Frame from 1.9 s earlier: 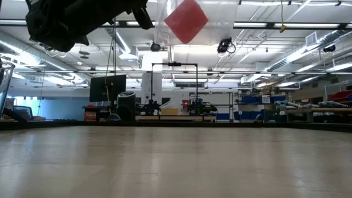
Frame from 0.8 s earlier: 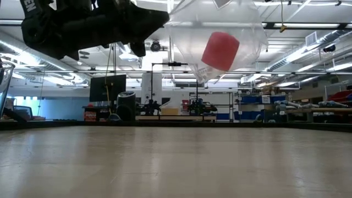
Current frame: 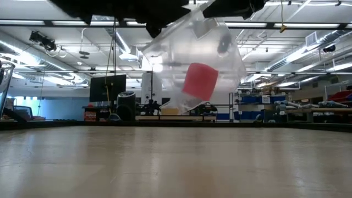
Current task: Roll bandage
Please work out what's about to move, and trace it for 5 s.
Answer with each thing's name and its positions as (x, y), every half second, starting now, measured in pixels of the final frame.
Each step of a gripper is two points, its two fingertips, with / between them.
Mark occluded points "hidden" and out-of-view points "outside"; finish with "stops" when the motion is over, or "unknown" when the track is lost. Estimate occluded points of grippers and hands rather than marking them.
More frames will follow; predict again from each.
red bandage roll: (200, 81) (198, 81) (197, 79) (196, 77) (201, 78) (220, 78) (235, 80) (224, 77) (222, 80) stops
clear plastic zip bag: (194, 59) (190, 58) (189, 56) (188, 56) (191, 57) (205, 58) (216, 59) (208, 56) stops
robot's left gripper: (189, 9)/outside (195, 7)/outside (200, 3)/outside (203, 1)/outside (201, 8)/(201, 7) (198, 20)/(198, 19) (195, 27)/(195, 27) (199, 17)/(199, 11) (201, 2)/outside (201, 0)/outside outside
robot's right gripper: (204, 14)/(204, 14) (201, 12)/(201, 12) (200, 10)/(200, 10) (200, 9)/(200, 9) (201, 8)/(201, 8) stops

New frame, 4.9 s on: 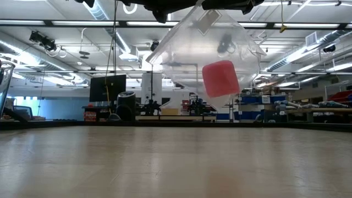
red bandage roll: (221, 79) (219, 78) (225, 78) (230, 78) (235, 78) (233, 74) (231, 70) (230, 73) (228, 75) (227, 75) (226, 75)
clear plastic zip bag: (206, 56) (205, 56) (208, 57) (211, 58) (215, 58) (222, 52) (230, 46) (227, 47) (224, 48) stops
robot's left gripper: outside (203, 1)/outside (203, 0)/outside (201, 8)/(201, 7) (198, 17)/(198, 16) (193, 33)/(193, 33) (193, 19)/(194, 16) (192, 6)/outside (196, 5)/outside (201, 6)/outside (201, 4)/outside

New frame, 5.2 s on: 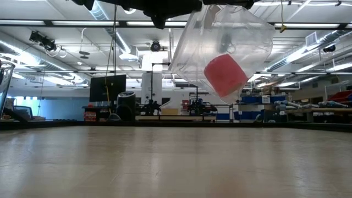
red bandage roll: (225, 75) (226, 73) (227, 70) (228, 70) (231, 71) (233, 71) (235, 67) (234, 64) (233, 57) (232, 47) (232, 39)
clear plastic zip bag: (222, 48) (222, 46) (223, 43) (225, 43) (227, 45) (230, 45) (232, 40) (233, 37) (233, 30) (232, 22) (231, 15)
robot's left gripper: (201, 6)/(201, 5) (199, 11)/(199, 11) (200, 7)/(201, 4) outside outside (199, 15)/(199, 14) (194, 30)/(194, 30) (183, 54)/(183, 54) (184, 45)/(184, 45) (182, 21)/(181, 18) (184, 17)/(185, 13)
robot's right gripper: (203, 2)/(203, 2) outside outside outside outside outside outside outside outside outside outside

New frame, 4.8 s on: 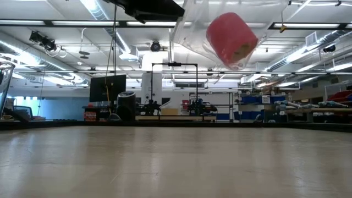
red bandage roll: (232, 38) (233, 40) (235, 42) (238, 43) (235, 31) (235, 33) (173, 26) (112, 20) hidden hidden hidden
clear plastic zip bag: (231, 14) (232, 16) (233, 18) (234, 20) (232, 9) (232, 10) (178, 7) (123, 4) hidden hidden hidden
robot's left gripper: (182, 17)/(183, 13) (188, 11)/(188, 10) (186, 24)/(186, 23) (183, 40)/(183, 40) (180, 46)/(180, 46) (189, 19)/(189, 13) (197, 3)/(197, 1) outside outside outside outside

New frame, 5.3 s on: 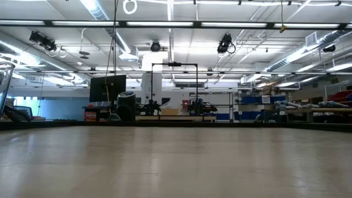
robot's left gripper: outside outside outside outside outside outside outside outside (137, 5)/(137, 5) (131, 32)/(131, 32) (112, 37)/(112, 37)
robot's right gripper: outside outside outside outside outside outside outside outside (212, 4)/(212, 4) (239, 6)/(239, 6) (250, 11)/(250, 11)

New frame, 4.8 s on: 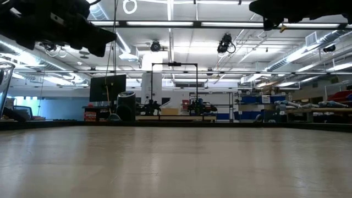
robot's left gripper: (116, 36)/(116, 35) (111, 40)/(111, 39) (102, 56)/(102, 55) (97, 53)/(97, 52) (95, 48)/(94, 48) (97, 52)/(97, 51) (97, 54)/(97, 54) (96, 55)/(96, 55) (96, 51)/(96, 51) stops
robot's right gripper: (248, 8)/(248, 8) (251, 15)/(251, 15) (259, 33)/(259, 33) (274, 39)/(274, 39) (277, 50)/(277, 50) (279, 49)/(279, 49) (273, 59)/(273, 59) (270, 62)/(269, 62) stops

